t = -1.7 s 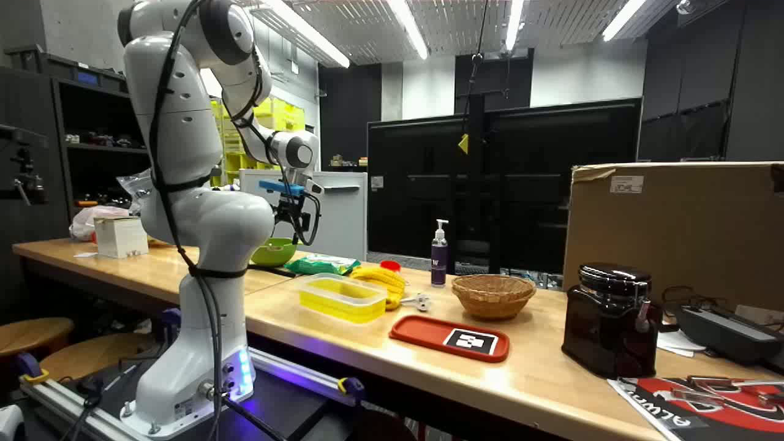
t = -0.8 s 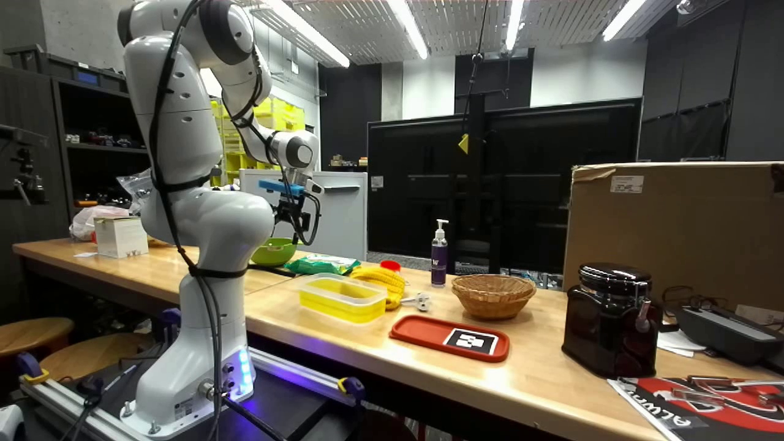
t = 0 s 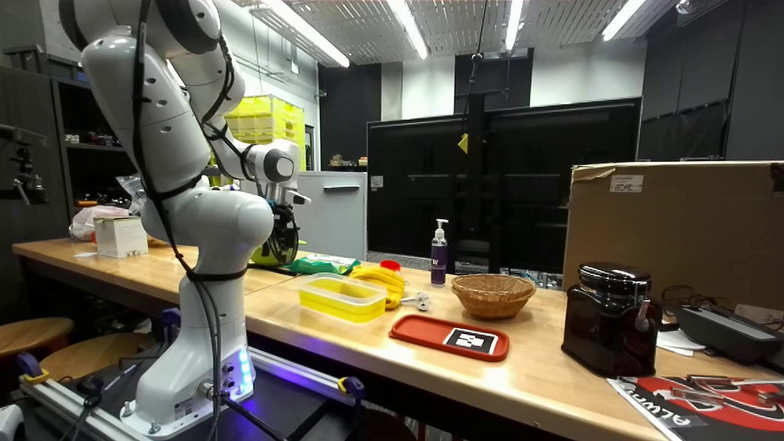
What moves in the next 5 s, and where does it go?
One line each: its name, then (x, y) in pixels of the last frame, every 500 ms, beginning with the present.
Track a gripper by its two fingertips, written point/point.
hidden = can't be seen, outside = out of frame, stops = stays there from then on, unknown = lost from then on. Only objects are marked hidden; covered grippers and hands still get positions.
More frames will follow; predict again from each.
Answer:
gripper: (281, 263)/(266, 257) (277, 256)/(264, 251) (277, 260)/(263, 255) (275, 269)/(263, 264) (265, 275)/(257, 267) (255, 277)/(251, 269) (240, 280)/(240, 270) (229, 284)/(230, 272) (225, 284)/(226, 272) (225, 278)/(223, 267) (227, 273)/(222, 262)

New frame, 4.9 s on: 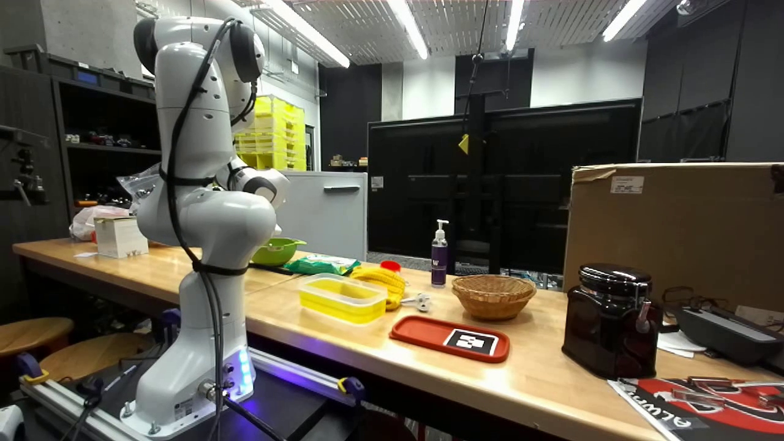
gripper: (227, 273)/(222, 263) (229, 271)/(223, 260) (246, 272)/(237, 264) (309, 253)/(293, 253) (362, 239)/(344, 239) (381, 245)/(365, 242) (377, 255)/(362, 250) (372, 268)/(359, 262) (368, 273)/(360, 270) stops

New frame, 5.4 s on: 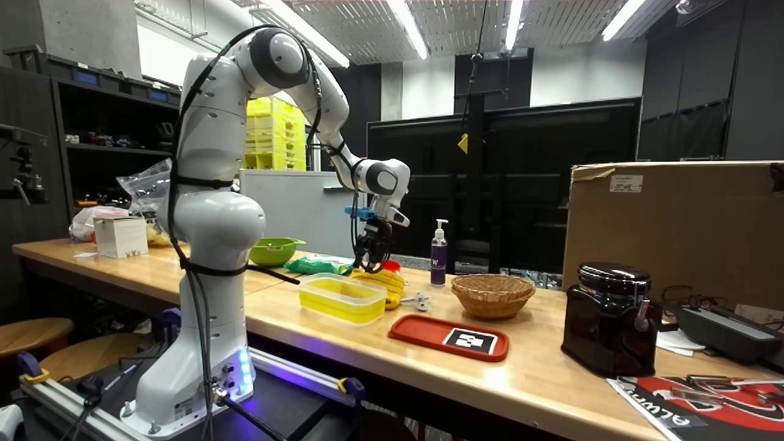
yellow knitted cloth: (377, 288) (377, 288) (377, 288) (376, 289) (374, 289) (372, 283) (368, 266) (356, 244) (338, 225) (301, 240) (269, 253)
gripper: (367, 274)/(356, 268) (362, 278)/(350, 270) (362, 280)/(350, 272) (363, 287)/(350, 279) (358, 289)/(353, 285) (358, 281)/(357, 280) (360, 252)/(358, 252) (352, 217)/(351, 218) (331, 198)/(330, 198) (295, 204)/(294, 205) (258, 228)/(258, 228)

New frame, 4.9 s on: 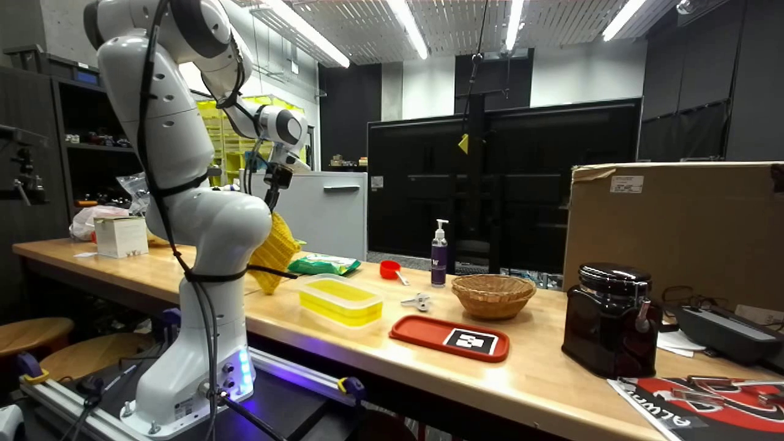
yellow knitted cloth: (270, 252) (264, 259) (258, 265) (255, 272) (261, 277) (266, 280) stops
gripper: (263, 226)/(263, 226) (231, 233)/(231, 233) (231, 241)/(232, 241) (252, 256)/(252, 256) (266, 268)/(266, 268) (281, 275)/(281, 274) (283, 268)/(282, 263) (277, 261)/(276, 255) (258, 267)/(261, 262) (249, 275)/(255, 268) (244, 280)/(251, 272)

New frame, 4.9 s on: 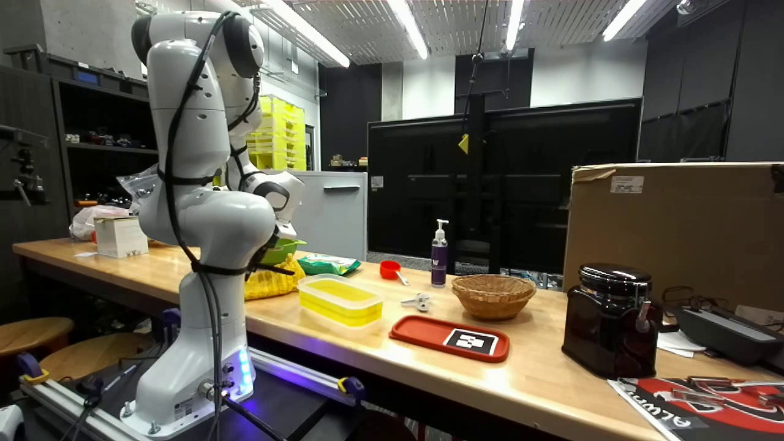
yellow knitted cloth: (270, 278) (270, 278) (270, 278) (272, 273) (274, 254) (276, 232) (279, 213) (268, 203) (265, 211) (265, 225) (262, 251)
gripper: (244, 280)/(252, 272) (243, 284)/(248, 278) (247, 281)/(247, 280) (256, 263)/(256, 263) (264, 231)/(264, 231) (268, 199)/(268, 199) (274, 178)/(274, 178) (269, 164)/(269, 164) (266, 162)/(266, 161) (262, 186)/(262, 185) (255, 215)/(255, 214)

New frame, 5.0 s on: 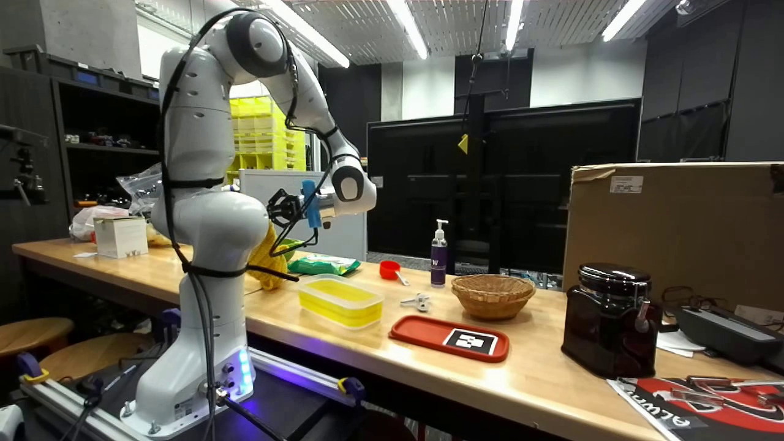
yellow knitted cloth: (262, 251) (266, 258) (271, 248) (289, 242) (297, 245) (276, 273) (273, 277) stops
gripper: (255, 215)/(255, 214) (261, 225)/(261, 224) (277, 213)/(277, 212) (302, 203)/(302, 203) (292, 214)/(292, 214) (262, 252)/(261, 251) (245, 266)/(245, 266) (239, 274)/(238, 273) (244, 277)/(238, 269) (270, 276)/(257, 268) (286, 273)/(274, 268)

